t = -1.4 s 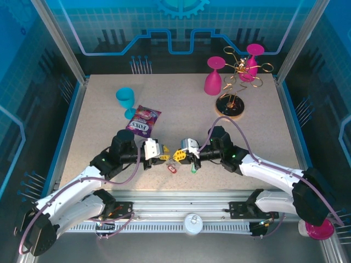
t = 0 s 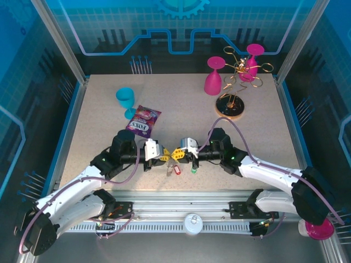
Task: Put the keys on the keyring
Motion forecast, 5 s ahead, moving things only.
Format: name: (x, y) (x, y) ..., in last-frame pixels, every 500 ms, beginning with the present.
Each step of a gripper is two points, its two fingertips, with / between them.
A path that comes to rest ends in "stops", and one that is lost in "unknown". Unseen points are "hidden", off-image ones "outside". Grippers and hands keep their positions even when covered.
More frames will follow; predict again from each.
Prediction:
metal keyring holder: (171, 165) (173, 165) (171, 165) (170, 165) (168, 165) (170, 166) (169, 162) (168, 160) (169, 164) (169, 171) (162, 159)
key with red tag: (177, 169) (178, 169) (177, 168) (176, 167) (176, 166) (177, 167) (174, 163) (171, 160) (173, 165) (173, 167) hidden
robot's left gripper: (170, 155)/(170, 158) (170, 157)/(170, 157) (168, 155)/(168, 155) (168, 157)/(168, 157) (167, 155)/(167, 158) (167, 158)/(167, 159) (165, 156)/(165, 156) (166, 154)/(166, 154) (166, 157)/(167, 157) (167, 167)/(167, 167) (165, 155)/(165, 155)
robot's right gripper: (173, 156)/(173, 156) (172, 158)/(172, 154) (177, 156)/(177, 150) (171, 158)/(171, 154) (170, 157)/(170, 156) (169, 159)/(169, 159) (185, 151)/(189, 143) (189, 152)/(194, 146) (185, 156)/(189, 150) (181, 154)/(185, 149) (185, 151)/(189, 148)

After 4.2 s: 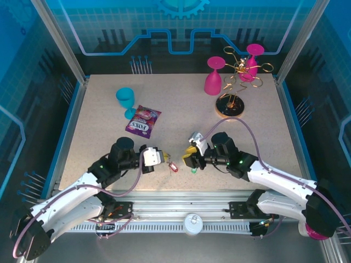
metal keyring holder: (169, 164) (169, 175) (157, 147) (172, 155) (169, 162) (167, 164) stops
key with red tag: (173, 167) (173, 168) hidden (173, 143) (174, 147) stops
robot's left gripper: (167, 156)/(167, 157) (168, 175)/(168, 175) (160, 144)/(160, 144) (168, 165)/(168, 165) (168, 154)/(168, 168) (148, 128)/(160, 133) (145, 127)/(157, 129) stops
robot's right gripper: (183, 157)/(186, 152) (181, 153)/(185, 149) (187, 150)/(191, 147) (192, 149)/(196, 146) (193, 152)/(197, 149) (180, 161)/(183, 159) (173, 165)/(176, 164) (175, 164)/(178, 163) (175, 167)/(179, 165) stops

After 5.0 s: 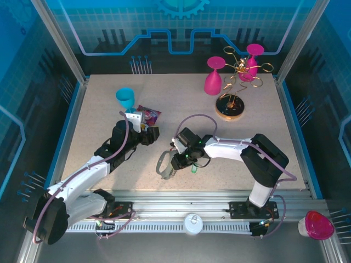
metal keyring holder: (167, 164) (167, 164) (168, 163) (169, 162) (170, 162) (170, 162) (170, 162) (173, 157) (177, 153) (172, 158) (171, 159)
key with red tag: (174, 148) hidden hidden hidden hidden hidden hidden hidden hidden (173, 155) (172, 156)
robot's left gripper: (145, 126)/(157, 128) (145, 126)/(157, 128) (144, 123)/(156, 125) (141, 120)/(152, 120) (143, 121)/(153, 122) (143, 120)/(153, 121) (143, 121)/(153, 122) (148, 123)/(157, 129) (164, 142)/(166, 147) (170, 148)/(171, 152) (170, 151)/(170, 155)
robot's right gripper: (174, 167)/(177, 166) (171, 168)/(176, 165) (174, 169)/(177, 167) (176, 167)/(177, 166) (178, 166)/(180, 165) (179, 165)/(181, 163) (178, 165)/(179, 165) (175, 155)/(175, 155) (176, 148)/(176, 148) (173, 151)/(173, 151) (172, 152)/(172, 151)

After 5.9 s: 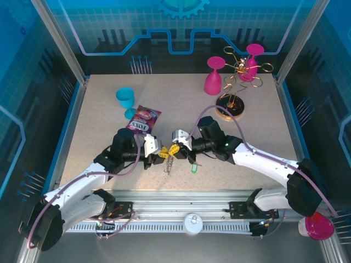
robot's right gripper: (170, 153)/(170, 153) (169, 155)/(169, 155) (176, 155)/(177, 148) (173, 156)/(173, 150) (171, 158)/(171, 153) (170, 156)/(170, 156) (169, 156)/(169, 156) (168, 156)/(168, 156) (168, 159)/(168, 158) stops

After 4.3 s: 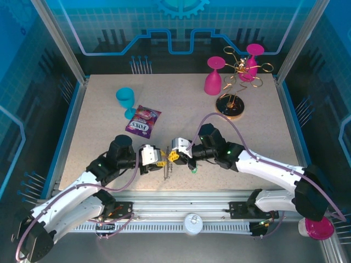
robot's right gripper: (170, 159)/(170, 158) (170, 158)/(170, 157) (169, 159)/(169, 159) (173, 160)/(173, 155) (173, 159)/(173, 154) (171, 159)/(171, 156) (169, 158)/(169, 156) (169, 159)/(169, 158) (167, 158)/(167, 158) (168, 159)/(168, 159) (174, 161)/(175, 149)

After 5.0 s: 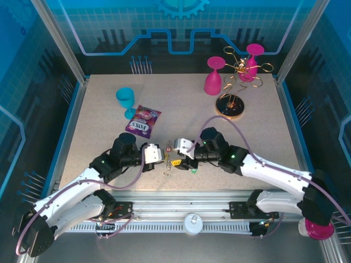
metal keyring holder: (168, 161) (171, 160) (170, 161) (171, 161) (171, 161) (171, 161) (171, 162) (173, 167) (175, 170) stops
key with red tag: (168, 149) (168, 156) (170, 154) (170, 155) (170, 156) (169, 156) (170, 156) (170, 156) hidden hidden hidden
key with green tag: (195, 167) (195, 167) (195, 167) (195, 167) (195, 167) (195, 167) (190, 160) (184, 163) (178, 164) (175, 164) (174, 164)
robot's left gripper: (167, 156)/(167, 157) (168, 154)/(168, 154) (169, 156)/(169, 156) (169, 156)/(169, 156) (169, 156)/(169, 157) (168, 157)/(168, 157) (169, 158)/(169, 158) (171, 167)/(171, 167) stops
robot's right gripper: (173, 161)/(174, 150) (205, 156)/(213, 153) (195, 161)/(201, 159) (194, 164)/(197, 162) (194, 164)/(196, 163) (195, 162)/(195, 162) (192, 158)/(192, 158) (185, 159)/(185, 159) (180, 165)/(180, 165) (178, 168)/(178, 167) (177, 167)/(177, 166)

